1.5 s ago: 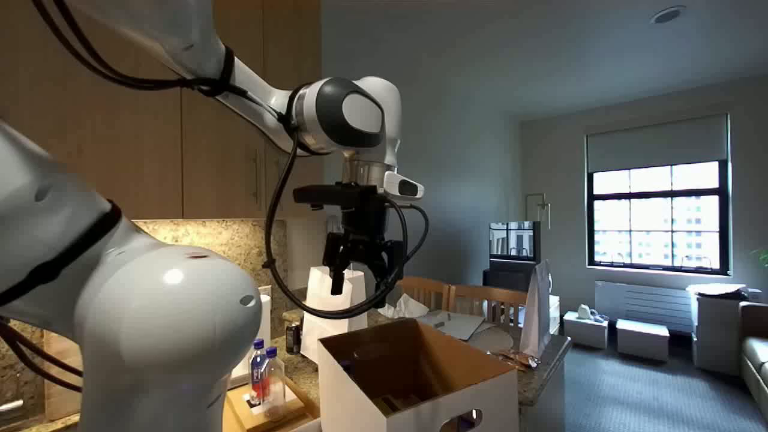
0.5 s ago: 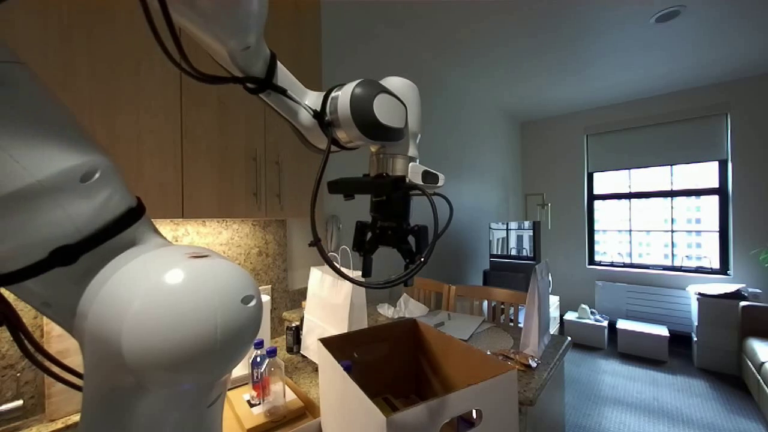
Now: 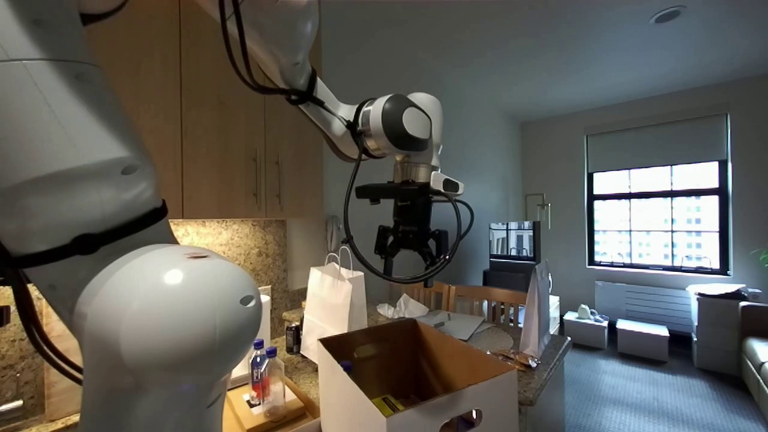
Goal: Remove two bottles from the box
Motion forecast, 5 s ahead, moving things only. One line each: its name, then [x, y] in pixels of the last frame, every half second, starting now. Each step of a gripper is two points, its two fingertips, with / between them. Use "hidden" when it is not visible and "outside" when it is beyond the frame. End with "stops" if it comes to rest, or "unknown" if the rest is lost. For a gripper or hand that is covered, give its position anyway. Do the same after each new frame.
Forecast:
gripper: [427, 287]/[389, 280] [436, 310]/[402, 300] [450, 319]/[422, 307] [457, 345]/[428, 333] [473, 363]/[445, 351] [473, 365]/[447, 350] [484, 381]/[460, 365] [483, 389]/[459, 372] [483, 391]/[461, 375] [481, 398]/[463, 385] [476, 398]/[469, 393]

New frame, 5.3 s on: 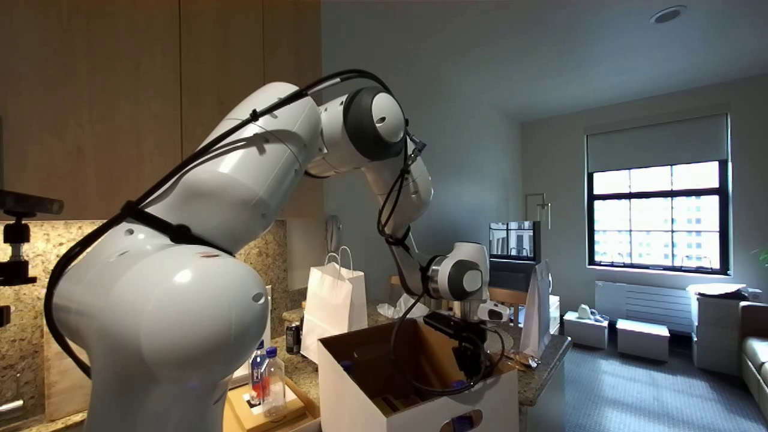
clear water bottle with blue cap: [461, 414] [462, 414] [464, 414] [464, 406] [461, 374] [451, 308] [381, 255] [329, 262] [287, 276] hidden hidden
gripper: [473, 394]/[472, 394] [478, 399]/[468, 392] [481, 400]/[466, 390] [477, 398]/[469, 393] [472, 357]/[463, 353] [460, 281]/[452, 279] [385, 226]/[379, 227] [328, 228]/[320, 230] [286, 254]/[278, 255] [273, 293]/[263, 292] [252, 331]/[243, 329]

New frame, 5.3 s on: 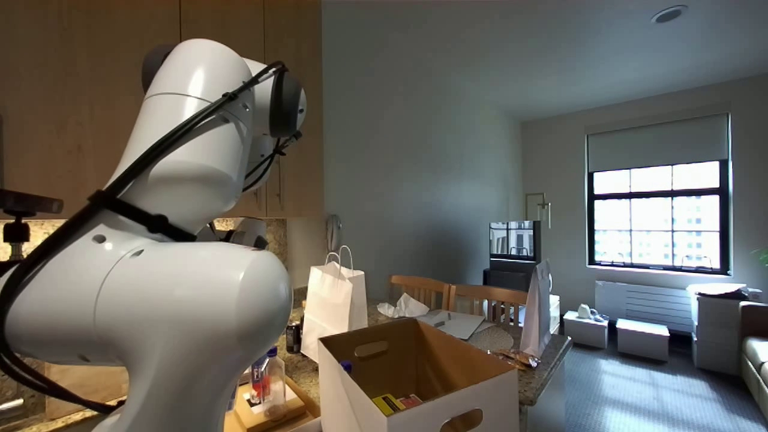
gripper: [239, 354]/[230, 352] [229, 388]/[219, 386] [241, 365]/[222, 360] [274, 314]/[254, 311] [317, 277]/[299, 278] [393, 267]/[370, 263] [429, 303]/[411, 283] [400, 305]/[392, 288] [383, 324]/[377, 311] [387, 339]/[380, 327] [391, 345]/[384, 332]

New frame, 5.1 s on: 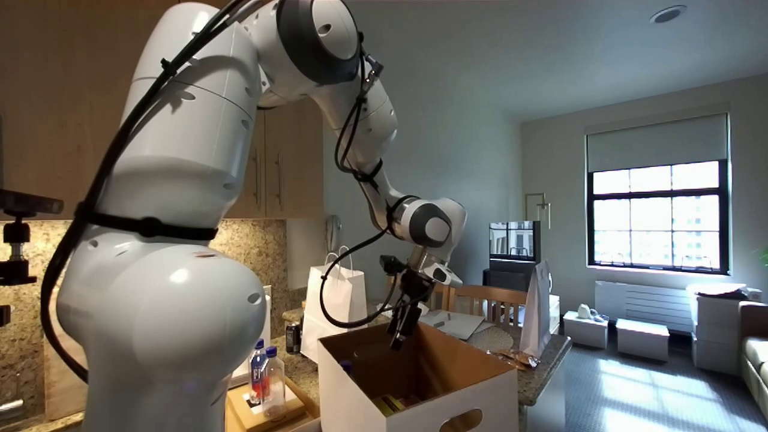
gripper: [394, 349]/[389, 336] [399, 363]/[401, 345] [402, 367]/[397, 350] [401, 367]/[387, 355] [402, 369]/[384, 357] [396, 367]/[377, 356] [384, 362]/[365, 351] [374, 359]/[355, 347] [369, 358]/[350, 346] [368, 360]/[350, 347] [362, 359]/[344, 347]

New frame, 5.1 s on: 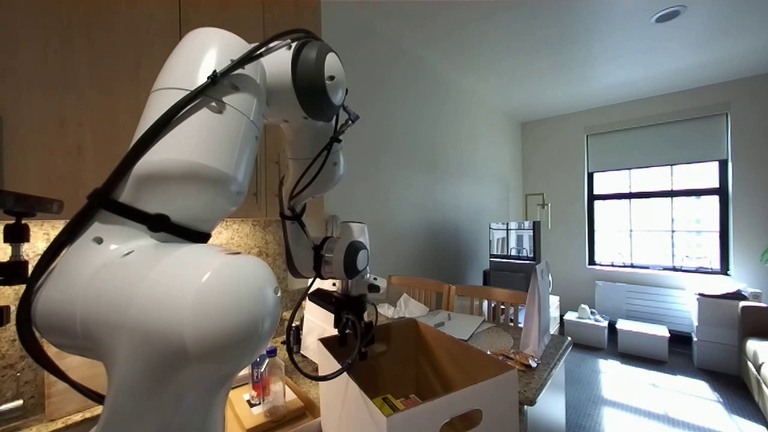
gripper: [362, 359]/[344, 347] [362, 359]/[343, 347] [364, 362]/[345, 350] [364, 369]/[346, 355] [365, 376]/[348, 361] [361, 380]/[343, 365] [358, 383]/[341, 367] [356, 384]/[340, 367] [355, 384]/[339, 367] stops

